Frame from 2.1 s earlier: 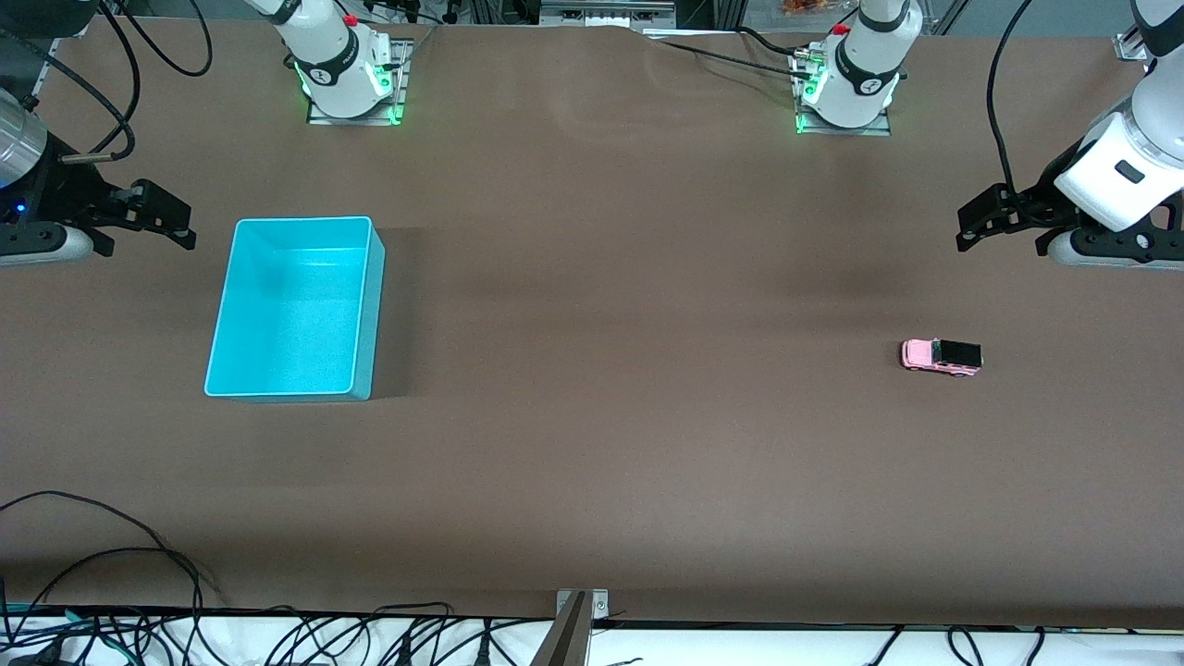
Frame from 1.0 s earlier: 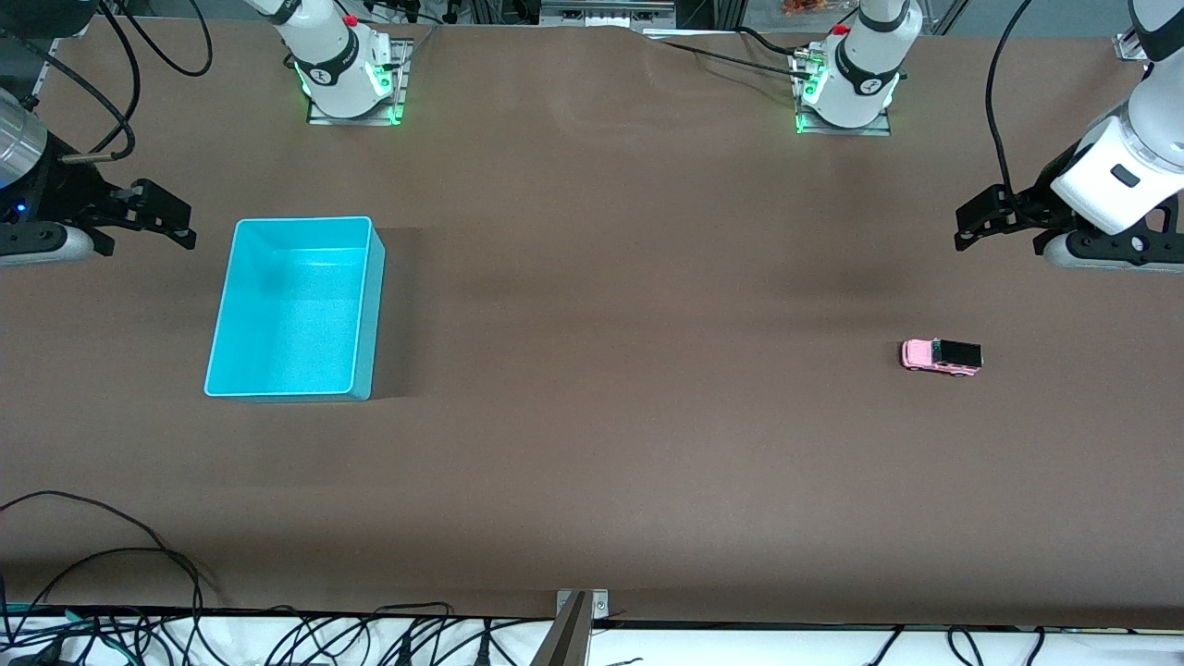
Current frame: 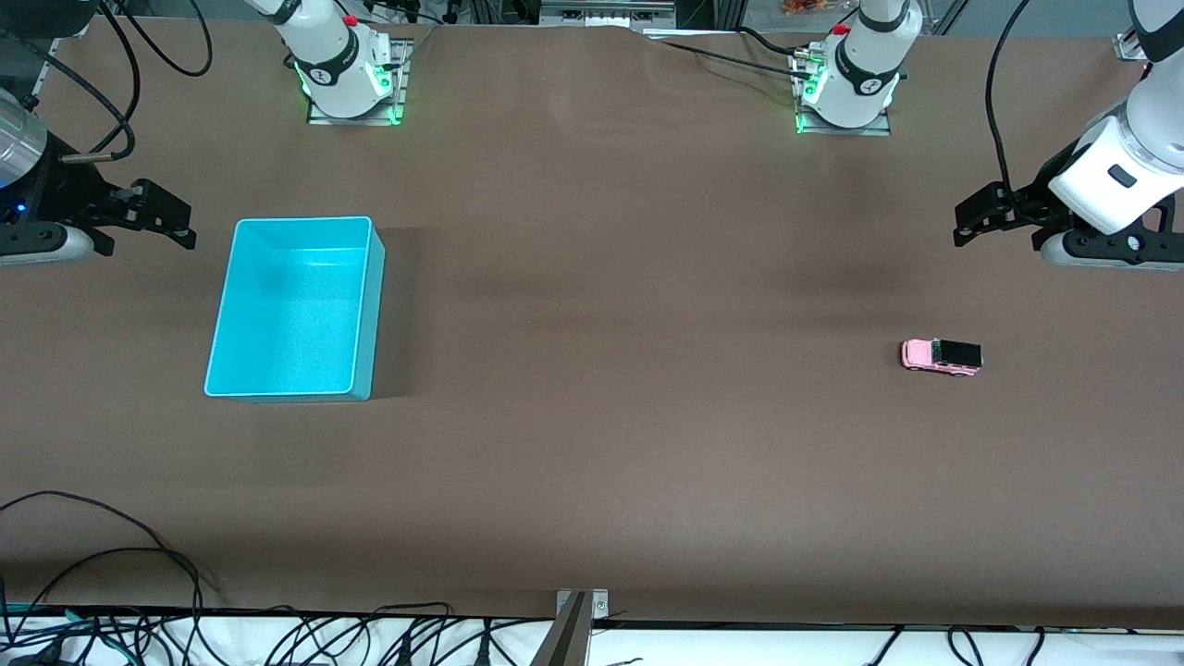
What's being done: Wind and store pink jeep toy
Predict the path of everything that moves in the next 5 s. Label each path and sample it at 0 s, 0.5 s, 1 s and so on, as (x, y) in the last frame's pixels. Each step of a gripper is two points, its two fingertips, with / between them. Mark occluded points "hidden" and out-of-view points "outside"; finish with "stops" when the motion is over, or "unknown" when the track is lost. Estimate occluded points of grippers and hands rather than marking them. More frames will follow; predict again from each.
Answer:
pink toy jeep: (942, 357) (942, 357) (942, 357) (942, 357) (942, 357) (942, 357) (942, 357) (942, 353) (942, 355) (958, 353) (1005, 348)
robot's left gripper: (959, 237)/(1031, 241) (953, 218)/(1023, 236) (981, 225)/(1041, 264) (993, 264)/(1033, 318) (971, 312)/(989, 365) (957, 318)/(961, 367) (956, 326)/(958, 372) (949, 341)/(950, 365) (947, 341)/(950, 365) (963, 339)/(967, 363) (1014, 334)/(1018, 358)

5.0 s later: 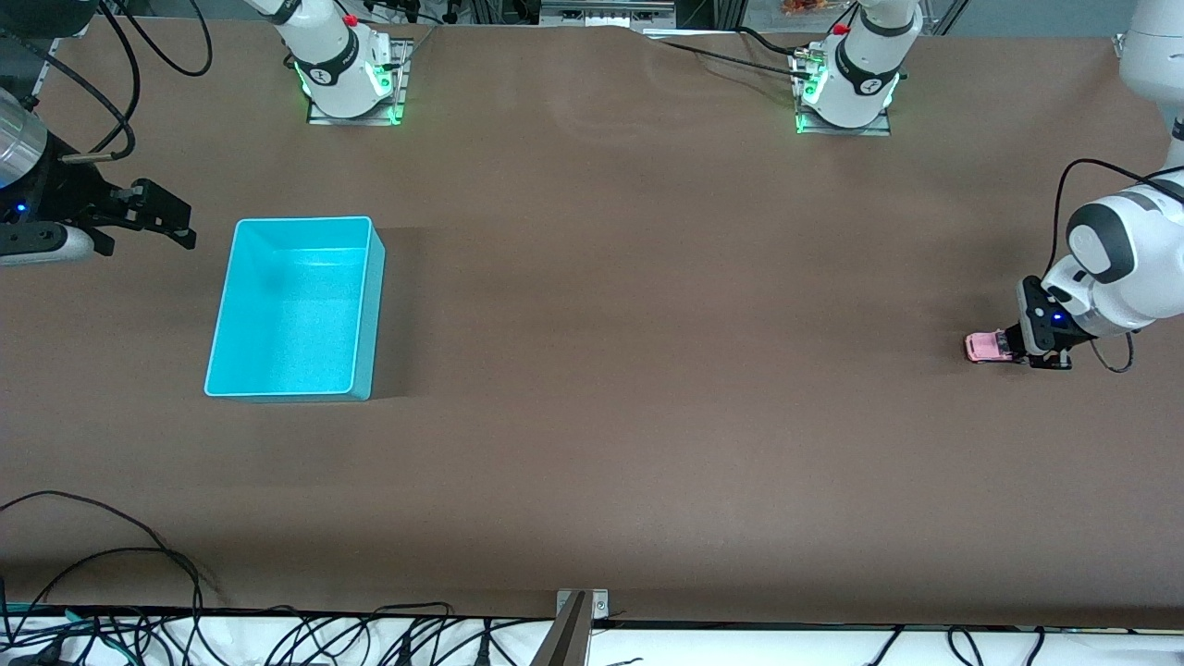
pink toy jeep: (1005, 348) (1034, 344) (1056, 339) (1052, 337) (1005, 348) (966, 358) (1006, 353) (1053, 350) (1071, 348) (1075, 347) (1057, 345)
robot's left gripper: (1014, 334)/(1018, 358) (1042, 331)/(1047, 354) (1065, 325)/(1070, 348) (1064, 325)/(1069, 349) (1016, 335)/(1018, 359) (964, 346)/(966, 370) (1011, 340)/(1014, 364) (1065, 336)/(1068, 360) (1082, 335)/(1084, 359) (1087, 335)/(1090, 359) (1112, 323)/(1119, 370)

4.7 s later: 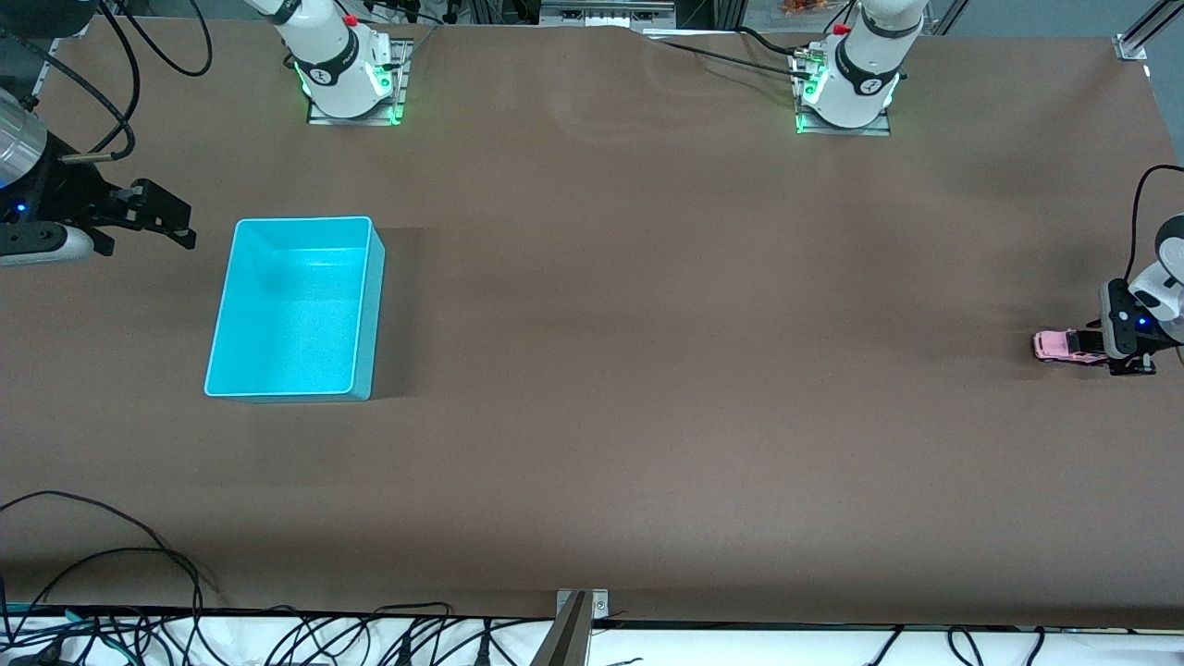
pink toy jeep: (1075, 346) (1045, 344) (975, 339) (873, 329) (759, 320) (650, 309) (562, 300) (511, 294) stops
robot's left gripper: (1092, 330)/(1096, 363) (1122, 321)/(1129, 370) (1126, 321)/(1138, 372) (1113, 325)/(1132, 380) (1076, 309)/(1108, 364) (1070, 294)/(1113, 346) (1020, 260)/(1076, 305) (973, 206)/(1043, 227) (973, 150)/(1047, 170) (974, 147)/(1048, 165) (994, 173)/(1069, 180)
robot's right gripper: (115, 248)/(189, 242) (115, 248)/(189, 242) (115, 248)/(189, 242) (115, 248)/(189, 242) (115, 248)/(189, 242) (115, 248)/(189, 242) (115, 248)/(189, 242) (122, 246)/(195, 240) (145, 240)/(216, 227) (293, 245)/(355, 216) (412, 286)/(449, 239)

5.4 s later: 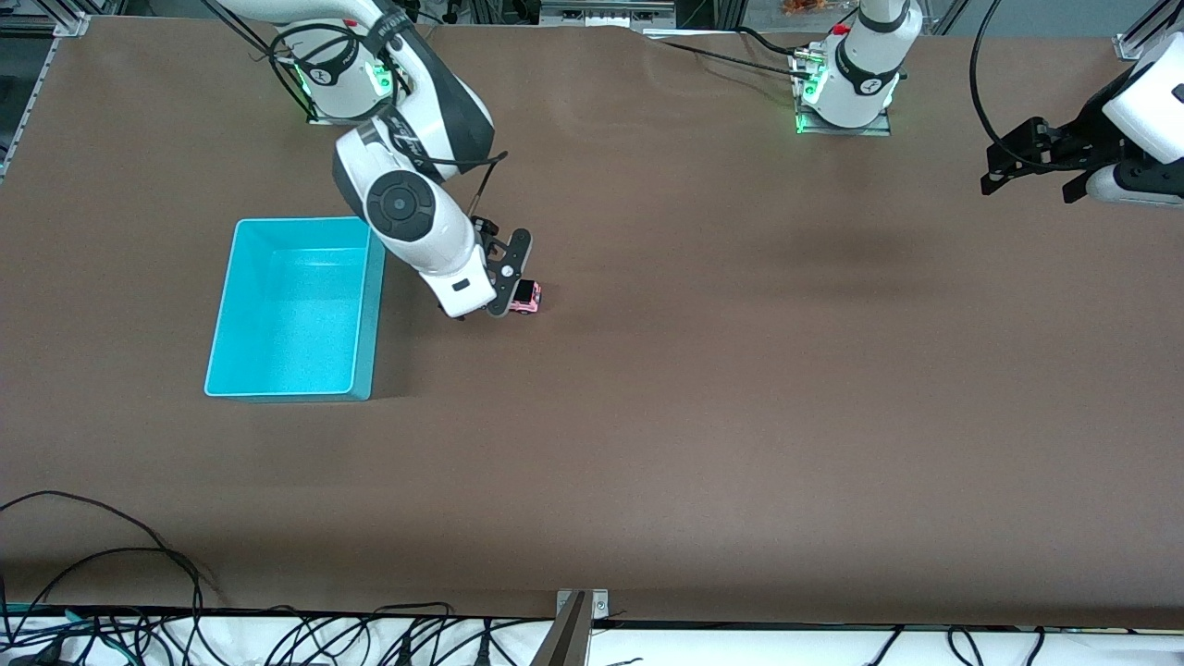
pink toy jeep: (505, 294) (505, 294) (505, 295) (491, 299) (428, 296) (366, 293) (317, 286) (294, 281) (303, 281) (309, 283) (313, 285)
robot's right gripper: (469, 303)/(488, 253) (492, 309)/(504, 262) (502, 318)/(511, 273) (506, 313)/(509, 289) (484, 312)/(490, 285) (373, 306)/(383, 275) (268, 294)/(272, 262) (295, 295)/(297, 266) (302, 291)/(303, 265) (311, 299)/(312, 267) (294, 320)/(297, 271)

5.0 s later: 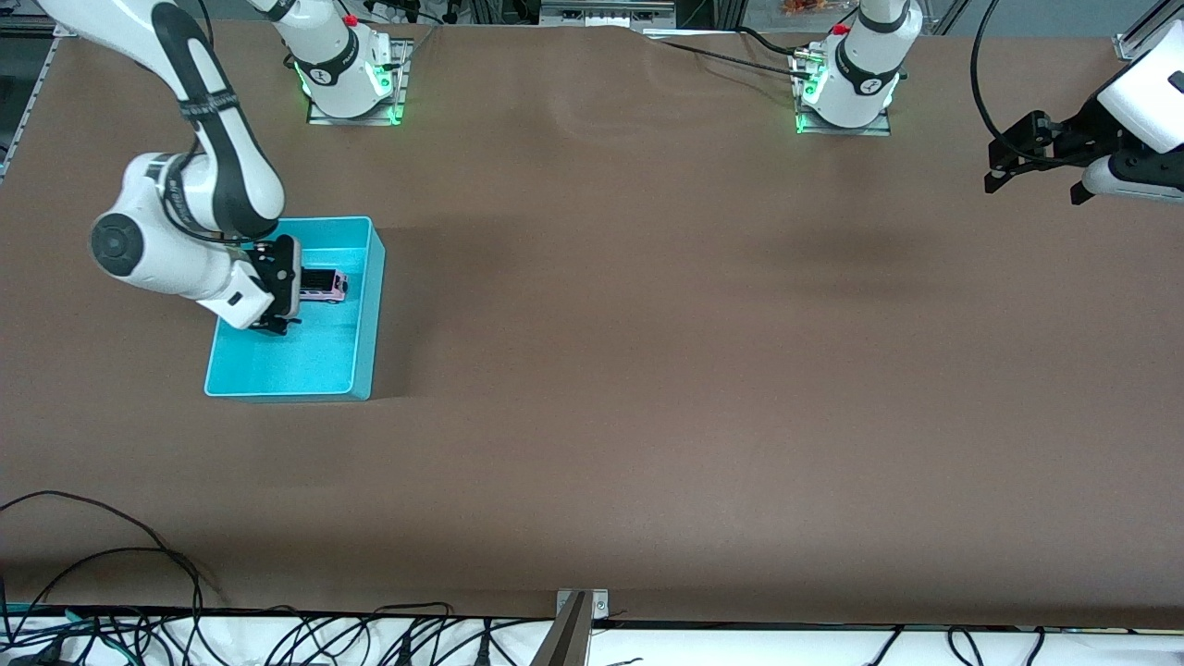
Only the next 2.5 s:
robot's right gripper: (294, 320)/(297, 271) (209, 333)/(242, 279) (140, 307)/(203, 276) (51, 269)/(134, 258) (60, 220)/(141, 211) (65, 207)/(146, 197)

